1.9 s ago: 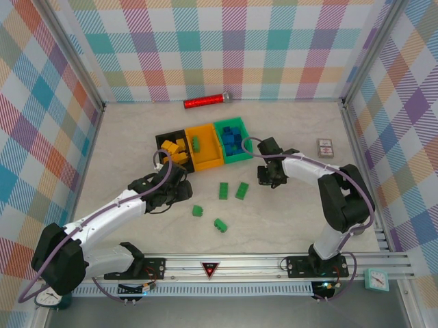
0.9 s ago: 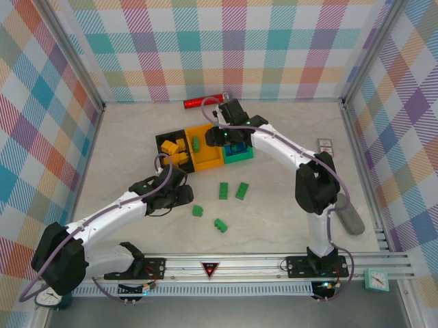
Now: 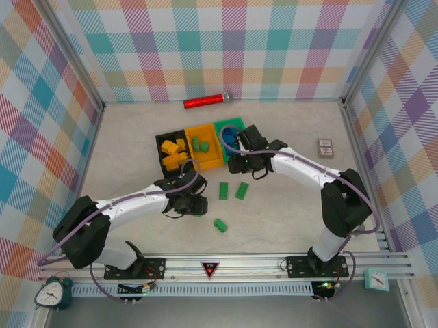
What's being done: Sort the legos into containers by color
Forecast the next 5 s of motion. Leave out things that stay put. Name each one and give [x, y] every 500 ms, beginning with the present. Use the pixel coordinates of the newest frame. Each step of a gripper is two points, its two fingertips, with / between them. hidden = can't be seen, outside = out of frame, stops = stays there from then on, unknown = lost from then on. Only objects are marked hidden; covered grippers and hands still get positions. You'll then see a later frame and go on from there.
small green lego brick: [198, 211] [198, 211] hidden hidden hidden hidden [211, 156] stops
long green lego brick: [242, 191] [242, 191] [242, 191] [242, 191] [242, 191] [242, 191] [242, 191] [242, 191] [241, 191] [241, 191] [227, 176]
robot's left gripper: [190, 208]/[203, 208] [195, 209]/[203, 209] [198, 208]/[202, 208] [198, 198]/[201, 199] [201, 159]/[204, 159] [194, 145]/[210, 145] [191, 170]/[207, 168] [191, 188]/[206, 187] [193, 191]/[208, 190] [191, 192]/[206, 190] [185, 195]/[201, 193]
robot's right gripper: [232, 167]/[243, 166] [235, 170]/[247, 168] [237, 171]/[248, 169] [238, 174]/[250, 172] [244, 179]/[256, 178] [249, 185]/[261, 184] [246, 190]/[258, 189] [238, 190]/[251, 189] [233, 190]/[246, 189] [237, 190]/[244, 189] [214, 158]/[221, 157]

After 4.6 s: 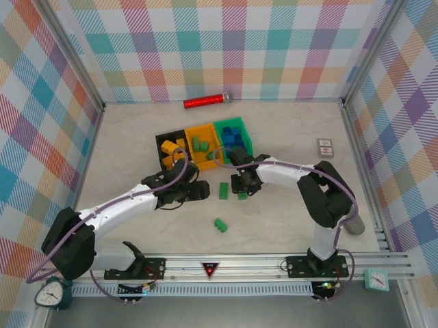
long green lego brick: [242, 191] [223, 173] [204, 154] stops
robot's left gripper: [190, 192]/[206, 190] [184, 197]/[199, 194] [178, 200]/[193, 197] [182, 201]/[197, 198] [197, 198]/[212, 196] [213, 195]/[228, 195] [218, 193]/[222, 194] [212, 164]/[217, 165] [203, 132]/[208, 131] [201, 134]/[215, 130] [195, 146]/[209, 141]
robot's right gripper: [237, 190]/[243, 189] [208, 150]/[216, 149] [205, 151]/[218, 148] [225, 167]/[239, 165] [241, 183]/[255, 181] [249, 184]/[263, 183] [251, 186]/[265, 186] [252, 186]/[266, 186] [257, 190]/[271, 190] [260, 194]/[274, 194] [256, 197]/[270, 197]

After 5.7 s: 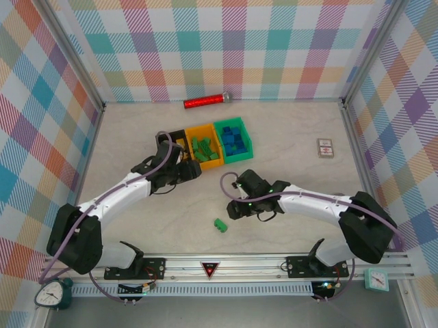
narrow green lego brick: [220, 225] hidden hidden hidden hidden hidden [202, 138] stops
robot's left gripper: [184, 175]/[198, 170] [177, 184]/[191, 179] [175, 188]/[188, 183] [175, 191]/[189, 186] [175, 191]/[189, 185] [173, 193]/[186, 187] [169, 198]/[183, 191] [166, 199]/[180, 192] [153, 194]/[169, 187] [126, 185]/[149, 172] [116, 176]/[141, 165]
robot's right gripper: [231, 212]/[244, 208] [215, 225]/[225, 217] [217, 228]/[223, 223] [216, 225]/[220, 221] [205, 190]/[210, 187] [205, 142]/[210, 141] [200, 124]/[207, 124] [208, 141]/[219, 139] [242, 163]/[255, 159] [278, 153]/[299, 153] [306, 153]/[331, 160]

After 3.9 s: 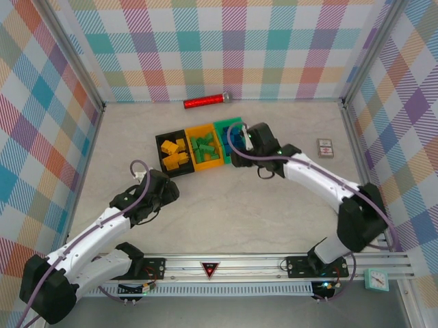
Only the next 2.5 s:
robot's left gripper: [156, 197]/[172, 189] [132, 186]/[153, 174] [116, 176]/[140, 164] [120, 178]/[143, 170] [136, 167]/[159, 164] [138, 159]/[161, 157]
robot's right gripper: [234, 156]/[247, 153] [271, 157]/[291, 155] [304, 154]/[329, 160] [291, 159]/[315, 160] [288, 159]/[310, 158] [287, 159]/[309, 157]

